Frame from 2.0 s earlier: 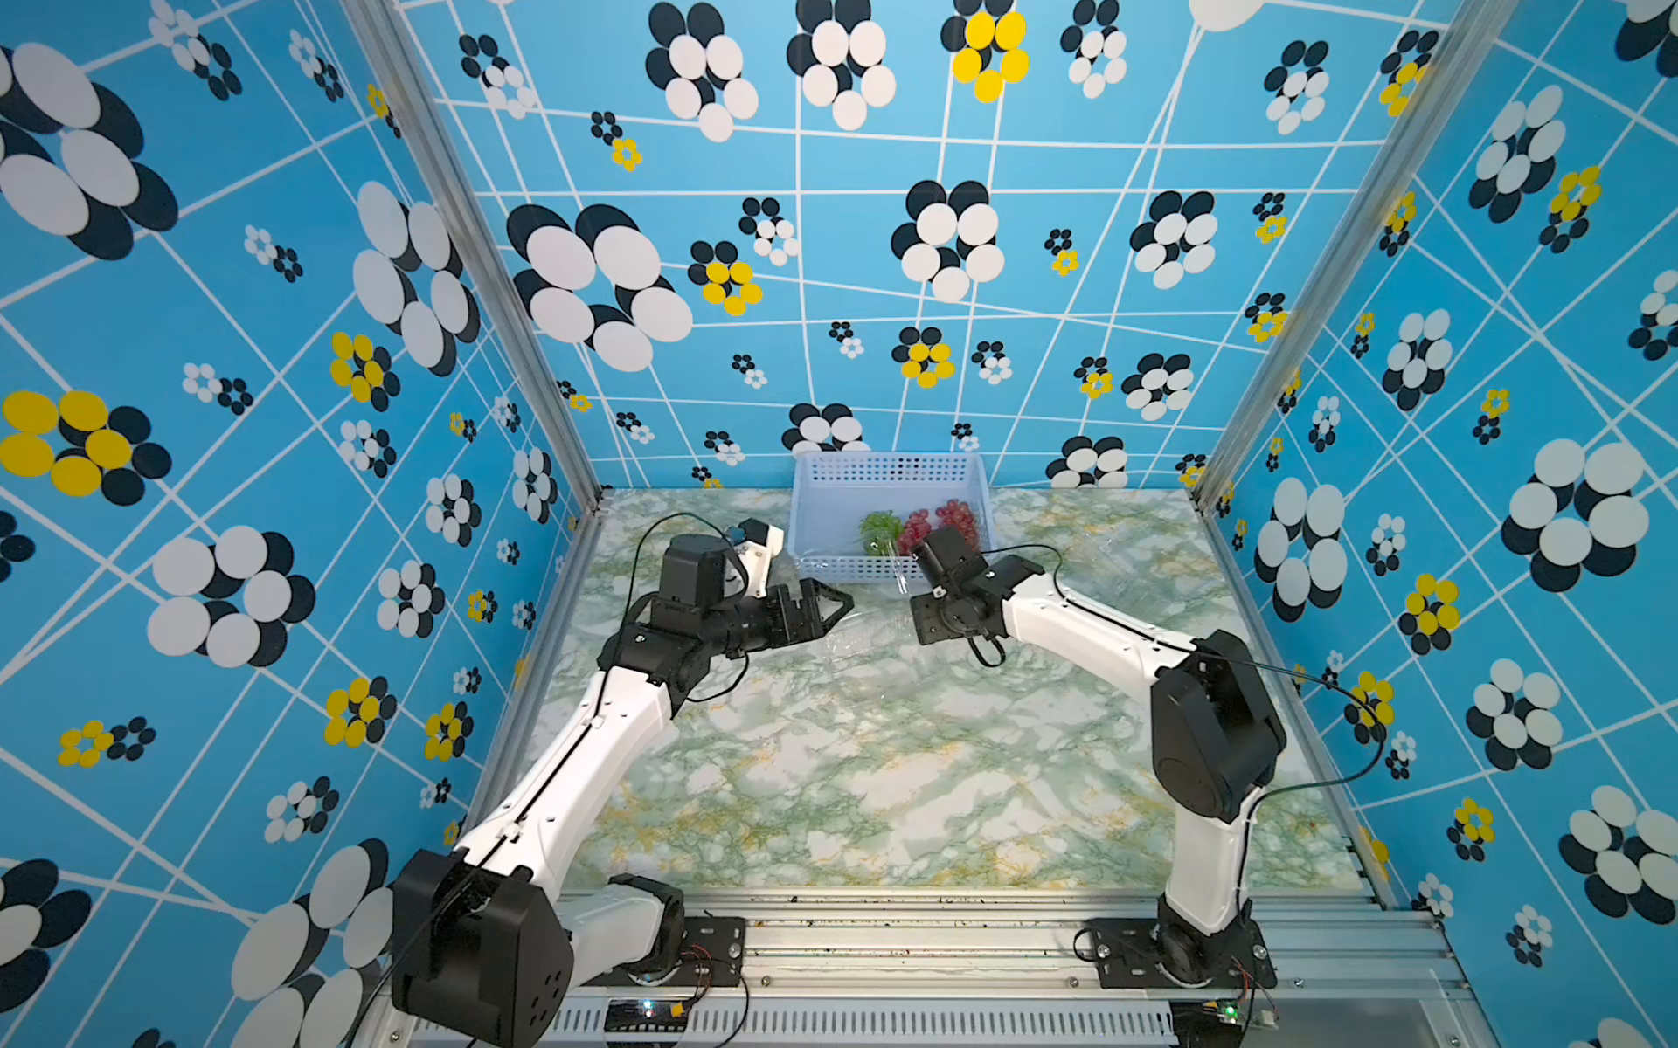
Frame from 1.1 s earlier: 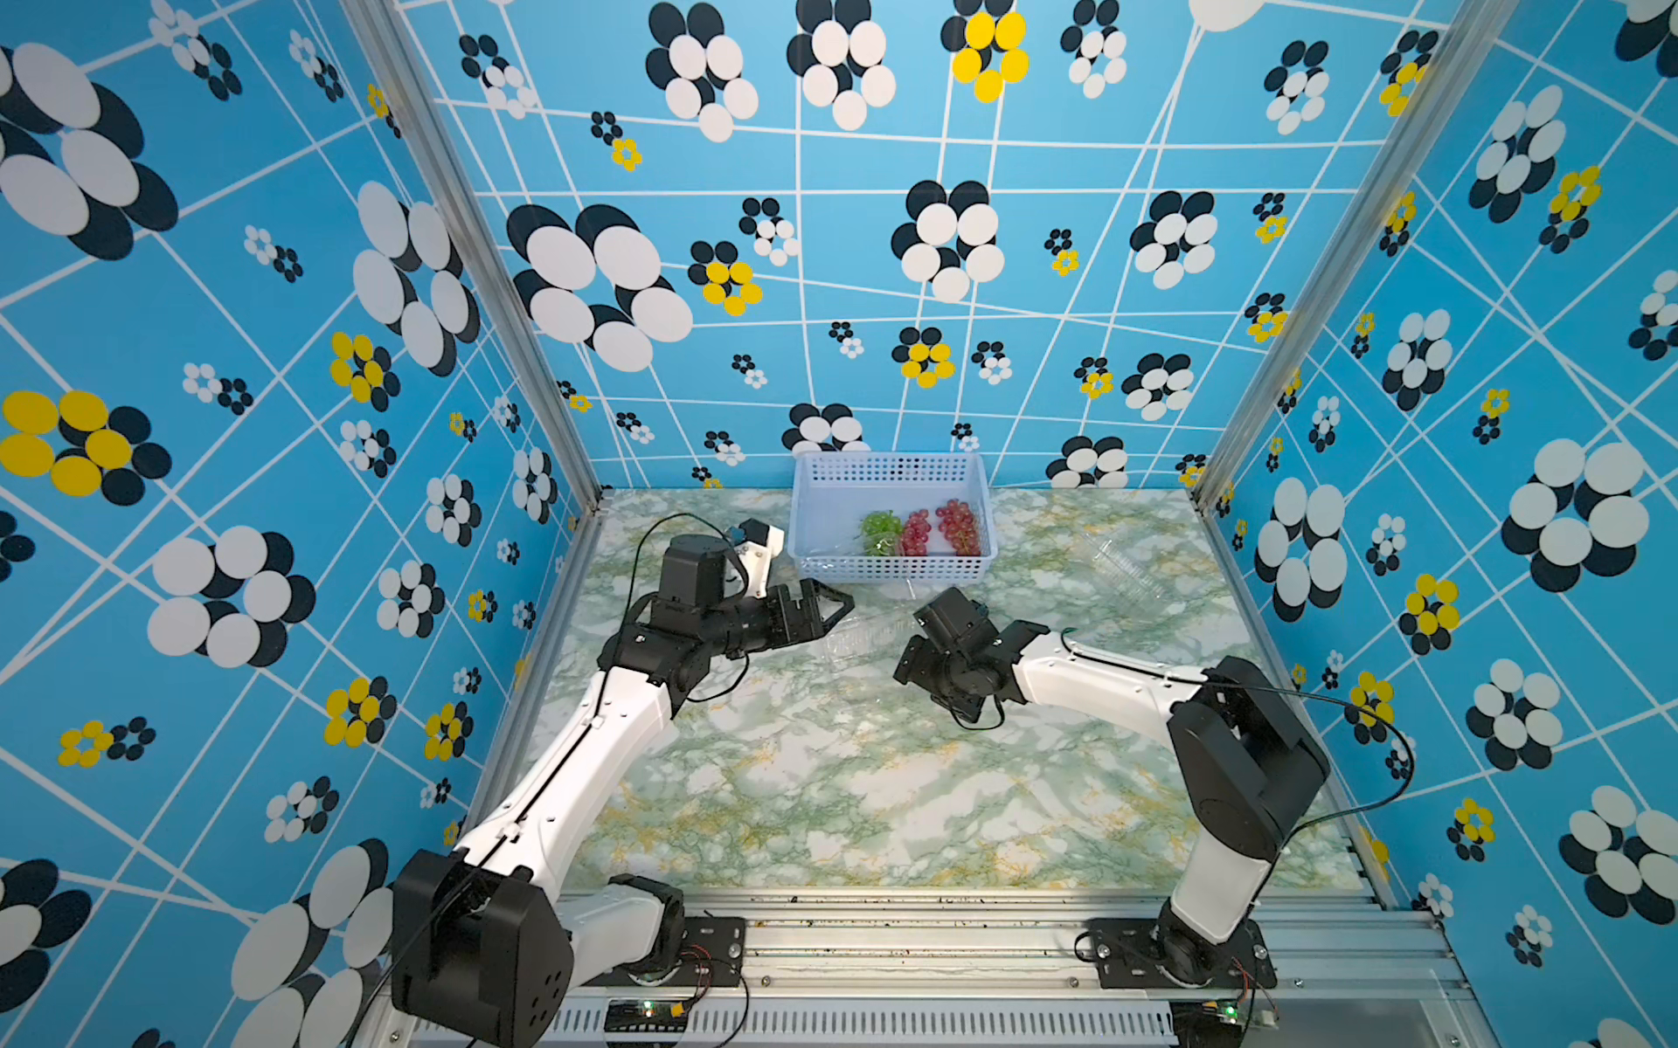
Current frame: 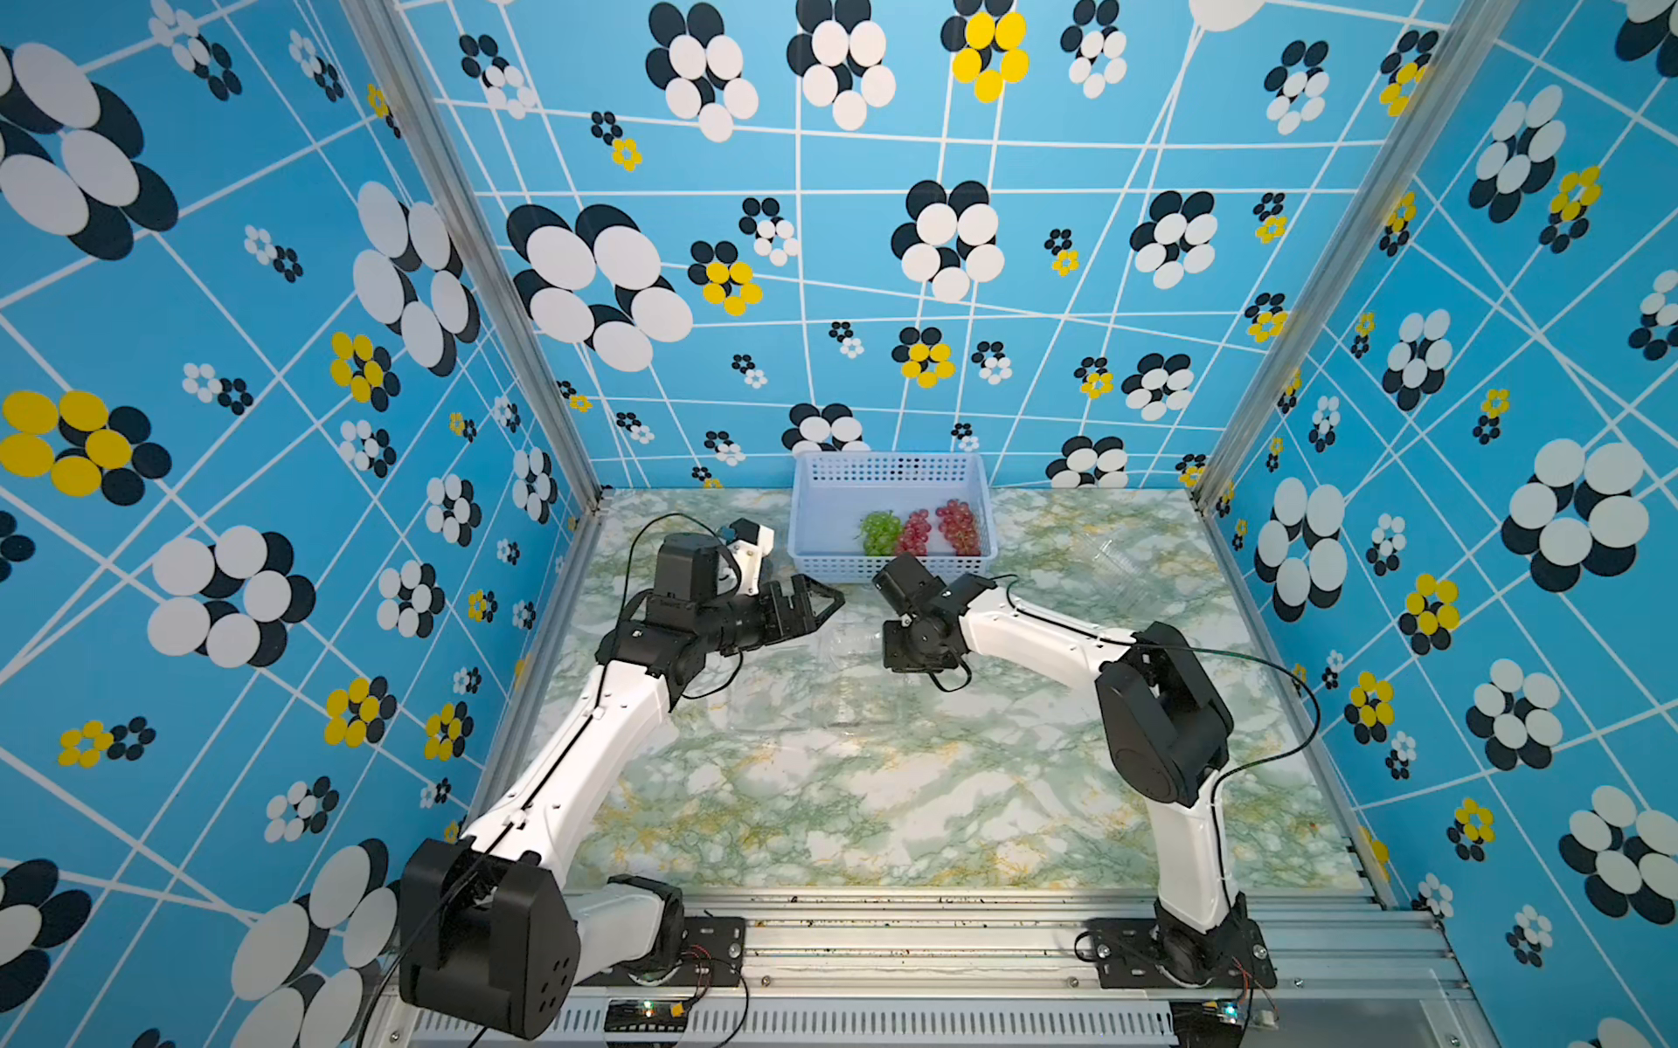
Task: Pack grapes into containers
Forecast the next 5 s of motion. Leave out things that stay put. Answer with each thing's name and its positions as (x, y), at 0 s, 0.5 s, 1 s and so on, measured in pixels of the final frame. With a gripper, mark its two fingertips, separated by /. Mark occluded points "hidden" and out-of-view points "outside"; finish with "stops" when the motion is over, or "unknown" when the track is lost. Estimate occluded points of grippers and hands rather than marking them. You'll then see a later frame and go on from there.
light blue plastic basket: (891, 514) (891, 514) (894, 517) (899, 523) (908, 531) (919, 539) stops
green grape bunch: (881, 532) (881, 532) (883, 535) (887, 540) (894, 547) (906, 557) stops
robot's left gripper: (799, 611)/(842, 599) (802, 618)/(848, 606) (833, 602)/(881, 590) (835, 599)/(883, 586) (834, 599)/(883, 586) (835, 599)/(883, 585) (834, 573)/(885, 562) (846, 536)/(895, 533) (865, 539)/(905, 541) (873, 538)/(899, 537) (877, 530)/(899, 526)
robot's right gripper: (896, 660)/(913, 661) (913, 598)/(973, 604) (967, 523)/(1021, 536) (977, 549)/(1004, 553) (999, 578)/(1013, 579) (1006, 556)/(1043, 558) (928, 490)/(978, 497) (934, 507)/(985, 519) (920, 525)/(968, 537) stops

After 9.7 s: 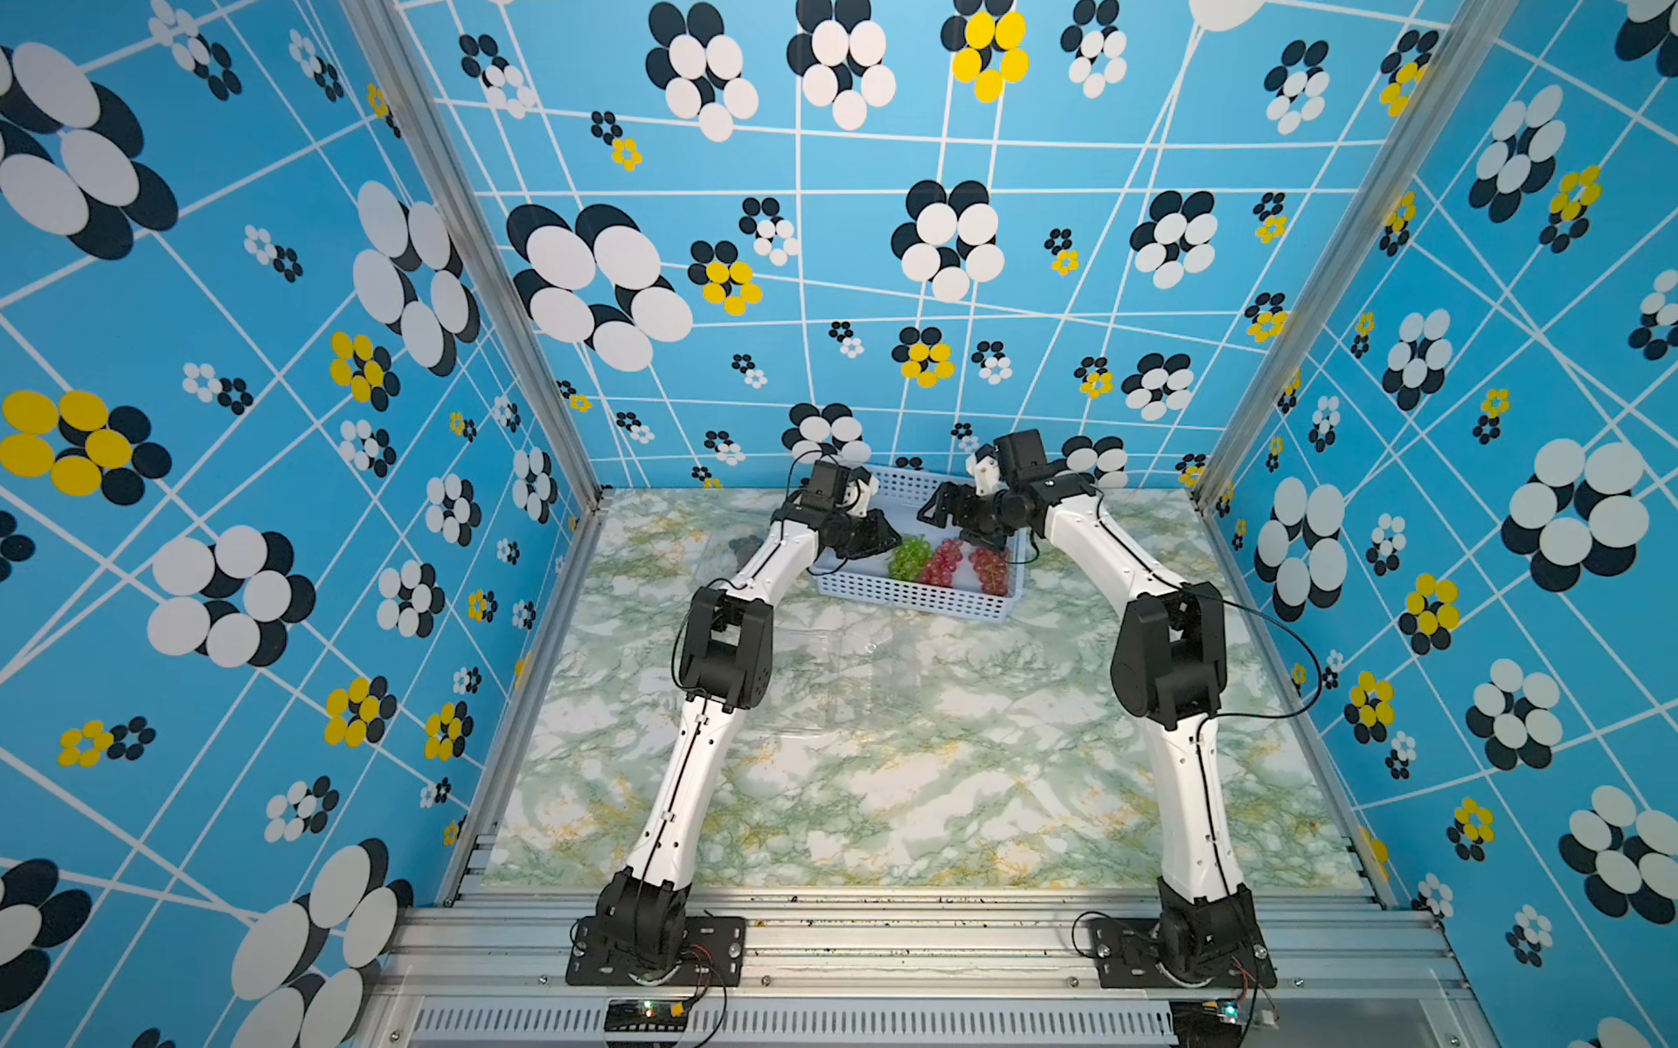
green grape bunch: (907, 558) (907, 558) (904, 555) (899, 547) (897, 536) (891, 567) (862, 639) (875, 656) (892, 682) stops
robot's left gripper: (893, 537)/(899, 535) (896, 537)/(897, 537) (896, 534)/(896, 534) (902, 501)/(902, 501) (895, 490)/(896, 490) (882, 528)/(883, 528) (872, 588)/(872, 588) (874, 636)/(874, 636) (892, 651)/(892, 651) (896, 660)/(896, 660) (867, 639)/(909, 639)
robot's right gripper: (920, 515)/(960, 534) (920, 515)/(959, 534) (919, 517)/(958, 536) (923, 526)/(967, 545) (938, 525)/(986, 544) (930, 568)/(983, 579) (925, 605)/(980, 613) (927, 610)/(983, 618) (930, 622)/(987, 630) (938, 639)/(995, 647) (950, 647)/(1008, 657)

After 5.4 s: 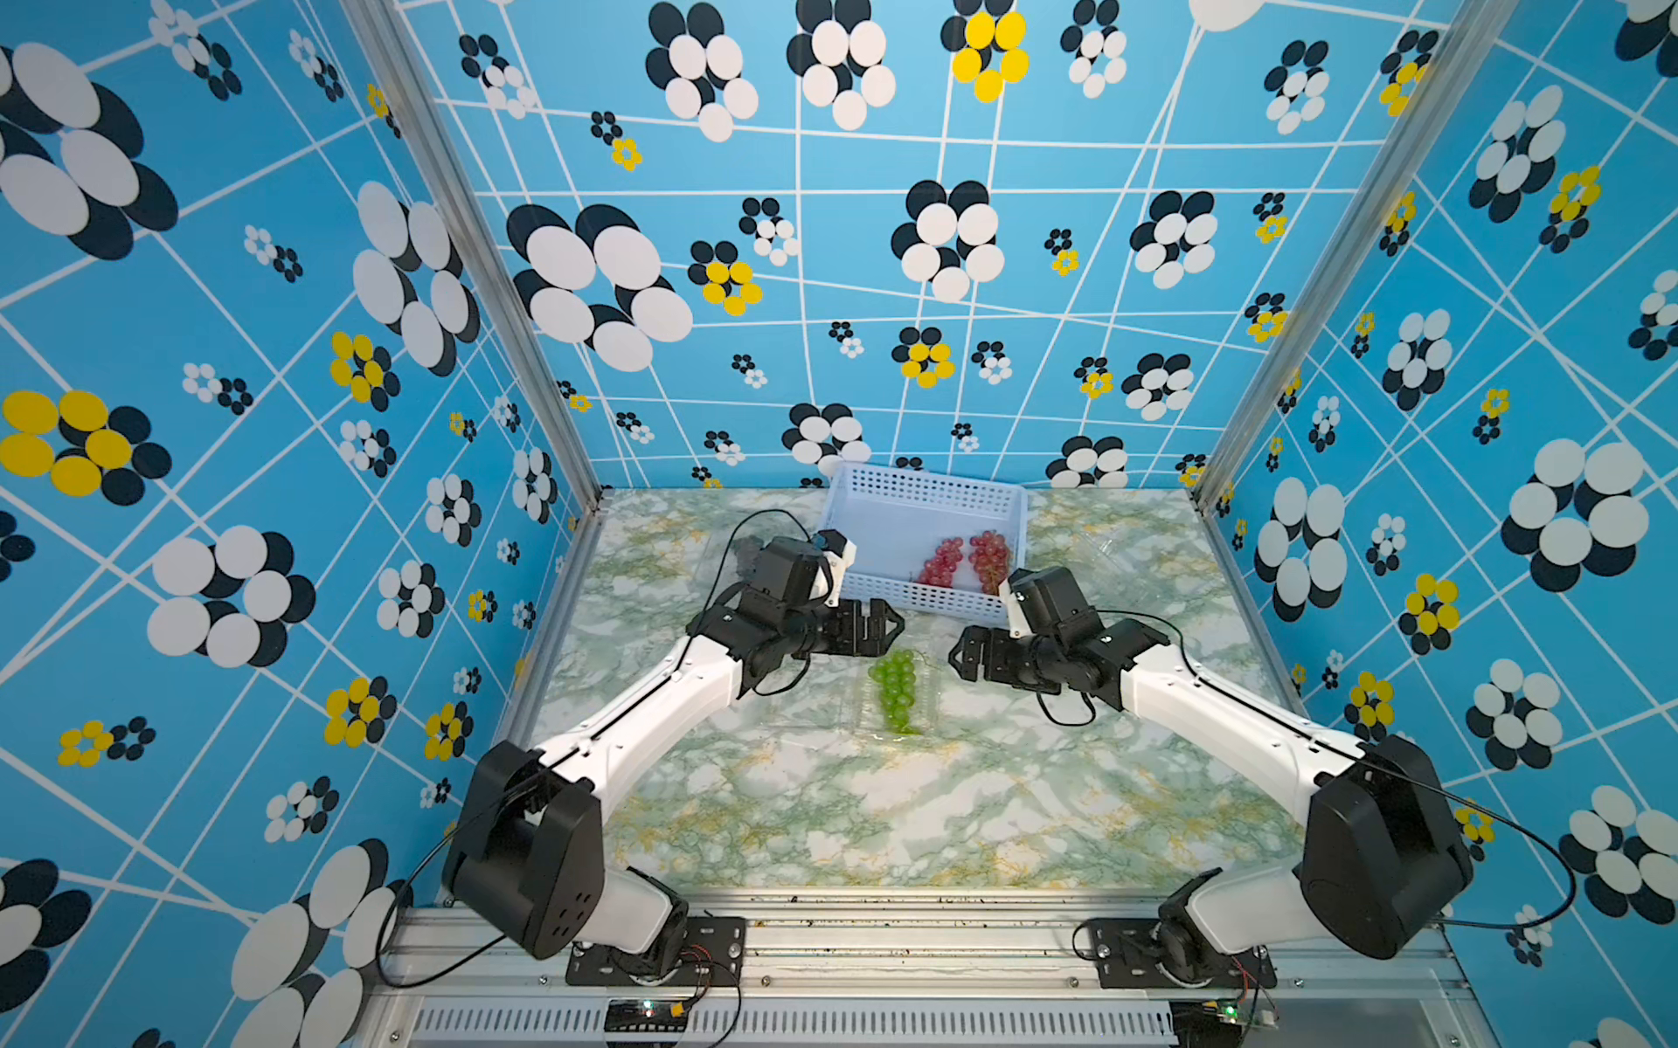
clear plastic clamshell container: (849, 686) (849, 686) (849, 686) (849, 686) (850, 686) (850, 684) (851, 683) (854, 680) (864, 675) (881, 675) (894, 682)
robot's left gripper: (850, 619)/(903, 623) (763, 665)/(817, 651) (746, 689)/(801, 672) (727, 706)/(781, 683) (736, 711)/(787, 686) (756, 682)/(799, 659) (775, 681)/(813, 662) (779, 679)/(818, 665) (812, 677)/(854, 674) (859, 670)/(905, 675) (886, 671)/(931, 673)
robot's right gripper: (951, 658)/(1008, 669) (919, 675)/(975, 683) (895, 667)/(952, 671) (879, 659)/(936, 662) (897, 673)/(954, 671) (896, 679)/(954, 677) (895, 683)/(951, 681) (888, 678)/(943, 677) (883, 675)/(938, 677) (923, 655)/(977, 664) (951, 660)/(1004, 674)

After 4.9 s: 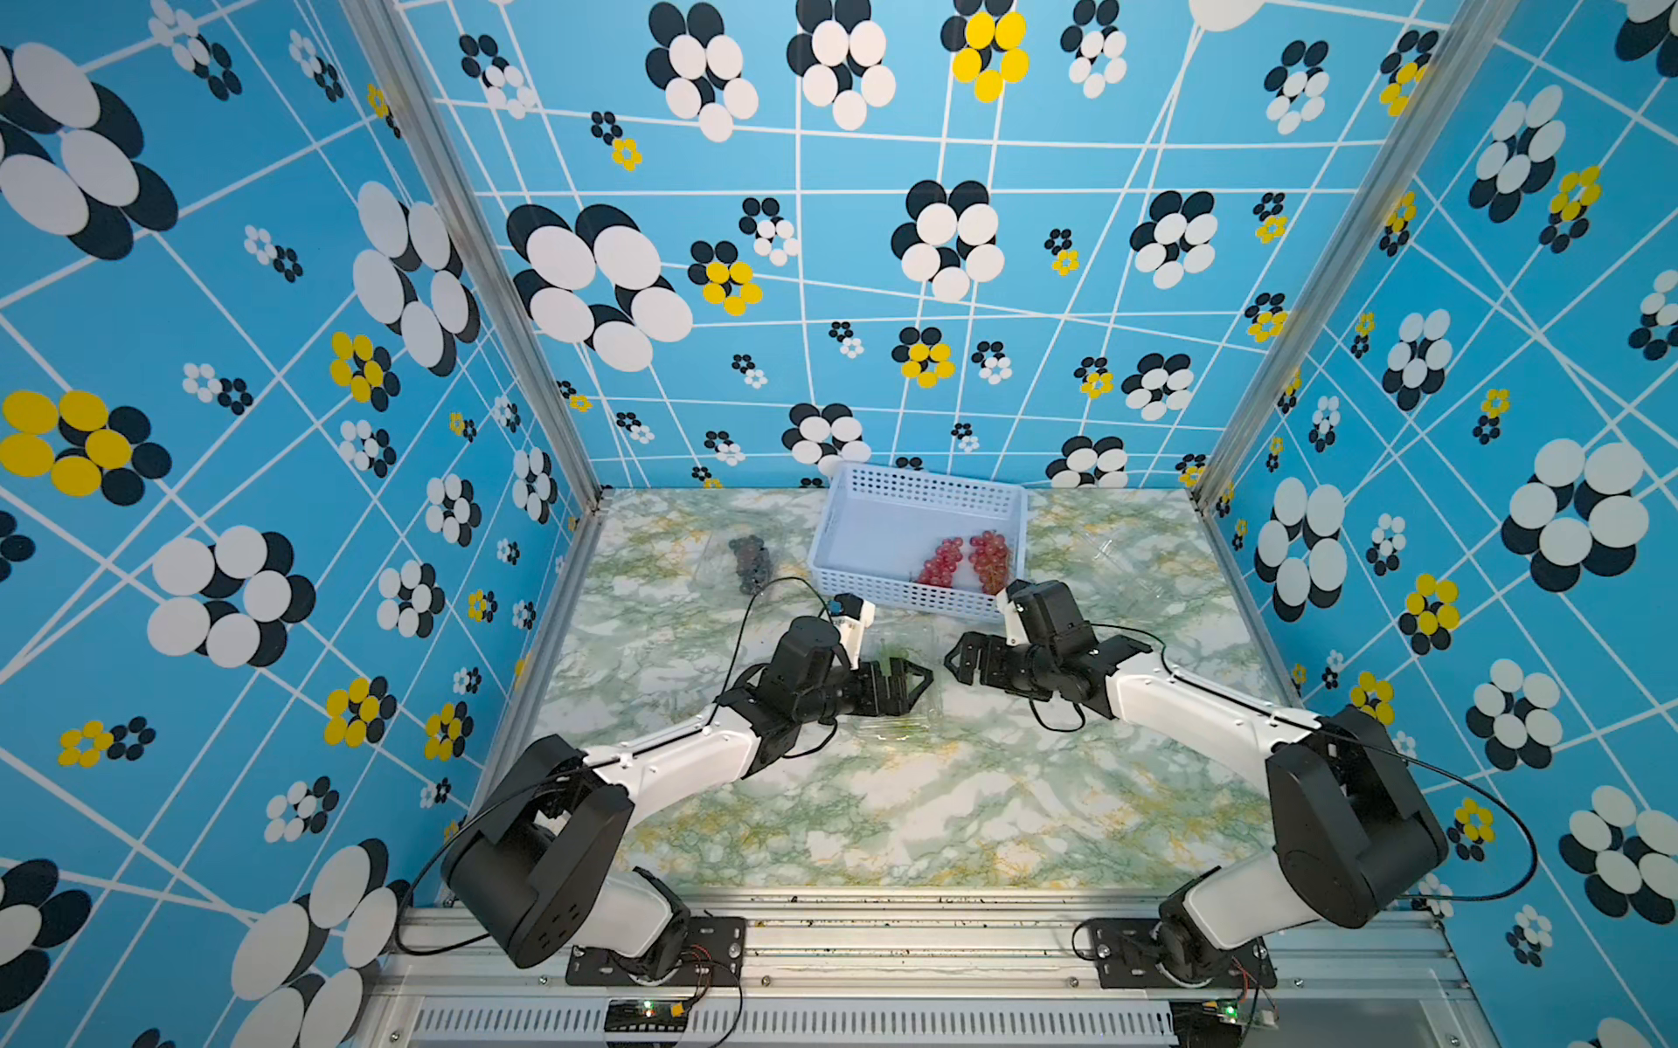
green grape bunch: (897, 689) (894, 689) (892, 687) (889, 684) (871, 682) (832, 677) stops
clear plastic clamshell container: (894, 681) (894, 686) (892, 686) (889, 686) (871, 684) (834, 679) stops
robot's left gripper: (886, 672)/(931, 675) (880, 677)/(926, 679) (877, 677)/(923, 679) (863, 679)/(910, 679) (824, 677)/(871, 673) (806, 692)/(854, 687) (810, 698)/(858, 688) (816, 685)/(863, 675) (822, 669)/(869, 657) stops
robot's right gripper: (947, 661)/(1000, 674) (941, 658)/(990, 674) (925, 672)/(972, 688) (905, 675)/(947, 689) (870, 675)/(909, 687) (827, 665)/(867, 675) (843, 670)/(887, 678) (872, 693)/(914, 701) (880, 696)/(907, 703) (883, 704)/(901, 709) (874, 708)/(888, 712)

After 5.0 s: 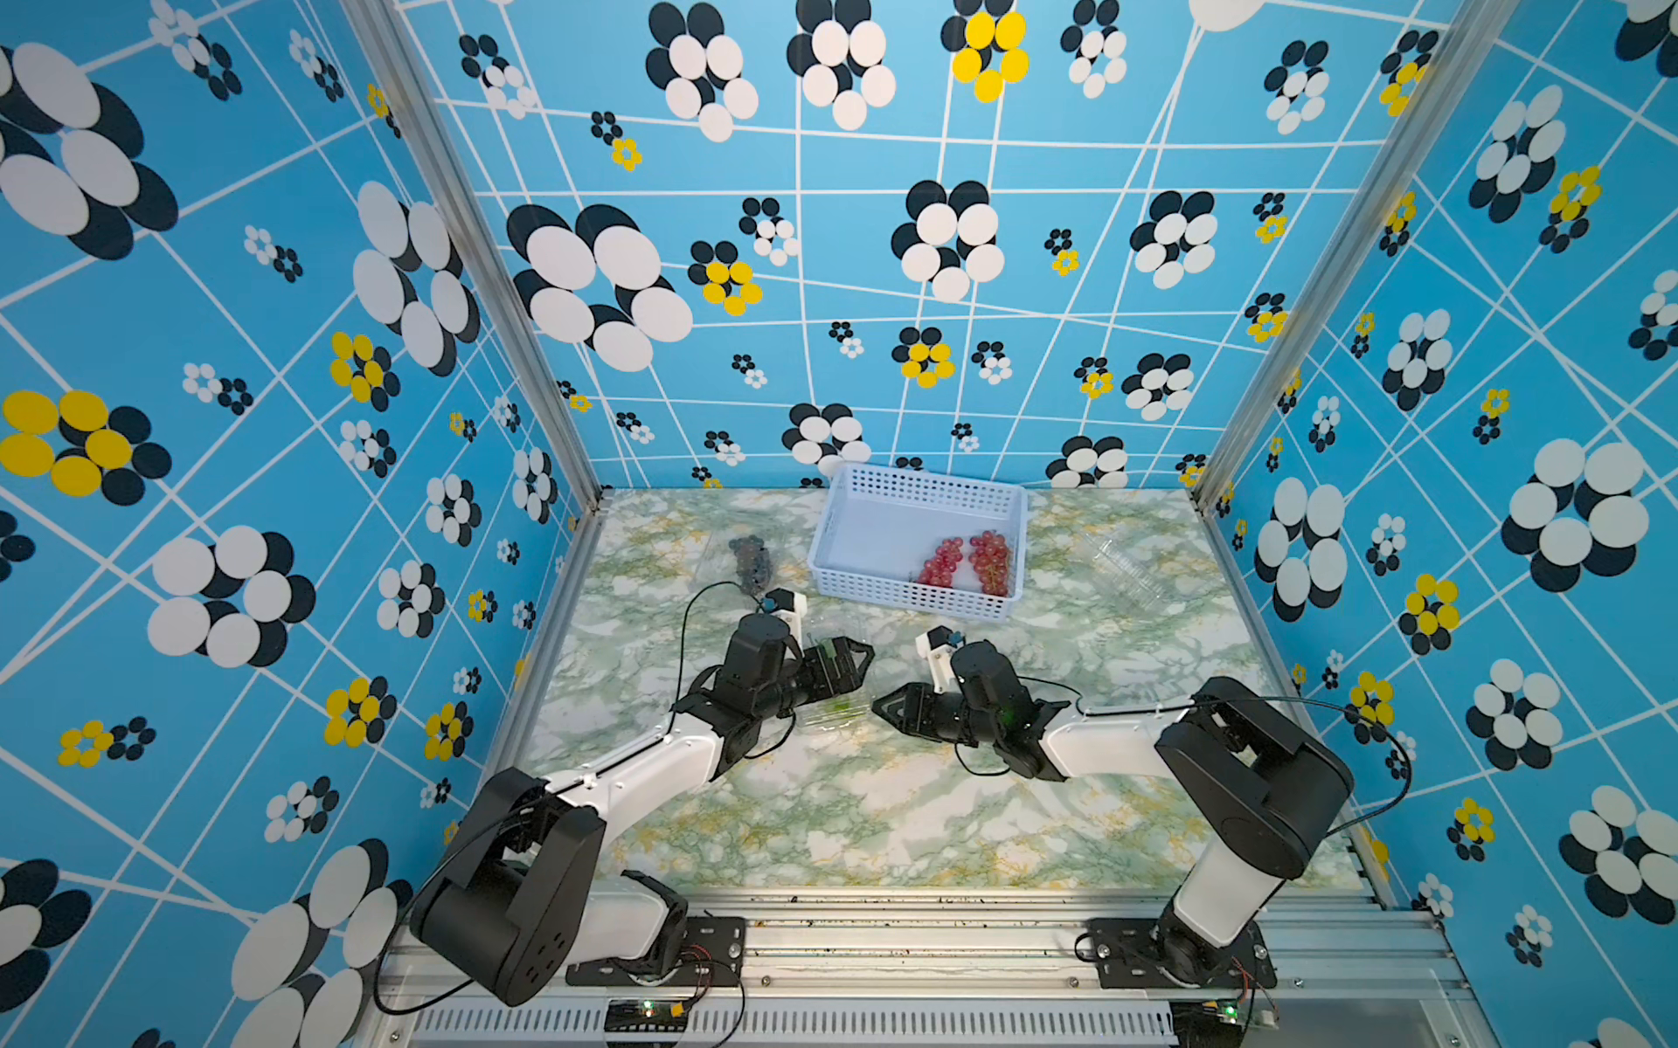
green grape bunch: (826, 676) (826, 676) (826, 676) (826, 676) (825, 675) (824, 674) (805, 672) (790, 673) stops
clear plastic clamshell container: (826, 679) (826, 679) (826, 679) (826, 679) (825, 678) (824, 676) (805, 674) (790, 675) stops
robot's left gripper: (826, 662)/(872, 650) (826, 664)/(871, 653) (823, 663)/(868, 651) (814, 659)/(859, 647) (783, 662)/(827, 647) (764, 676)/(807, 656) (750, 689)/(793, 667) (741, 688)/(785, 664) (753, 665)/(795, 639) (766, 652)/(808, 626) (785, 646)/(827, 623)
robot's right gripper: (874, 708)/(888, 712) (872, 704)/(879, 706) (871, 703)/(875, 705) (875, 700)/(891, 704) (854, 659)/(899, 664) (843, 676)/(886, 682) (801, 699)/(832, 705) (798, 676)/(845, 679) (829, 628)/(877, 638) (827, 618)/(863, 630) (842, 617)/(865, 629)

